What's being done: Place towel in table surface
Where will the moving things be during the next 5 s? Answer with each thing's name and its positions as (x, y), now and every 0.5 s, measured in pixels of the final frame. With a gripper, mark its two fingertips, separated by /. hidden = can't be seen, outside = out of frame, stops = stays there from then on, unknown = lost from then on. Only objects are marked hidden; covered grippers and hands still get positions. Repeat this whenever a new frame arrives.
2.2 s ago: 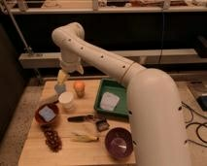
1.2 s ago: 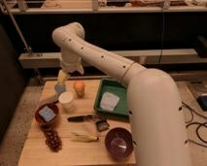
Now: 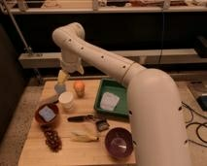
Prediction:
robot's right gripper: (81, 74)/(63, 87) (87, 74)/(68, 85) (104, 79)/(85, 87) (118, 91)/(98, 95) (119, 95)/(101, 98) (122, 96)/(103, 98) (118, 98)/(104, 99) (118, 99)/(104, 100) (115, 99)/(102, 100) (112, 101)/(103, 102) (107, 100)/(106, 101)

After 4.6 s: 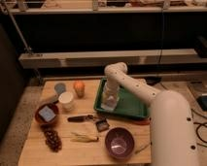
light grey towel: (110, 101) (108, 99) (108, 92) (102, 90) (95, 94) (93, 100) (87, 119) (79, 146) (76, 152) (73, 151) (72, 151)
robot's right gripper: (111, 101)/(104, 102) (108, 99)/(107, 100) (109, 90)/(108, 90) (103, 87)/(102, 88) (95, 93)/(94, 93) (93, 95)/(92, 96) (88, 116)/(87, 117) (80, 143)/(79, 145) (71, 162)/(70, 164) (71, 152)/(70, 153) (74, 142)/(70, 155)

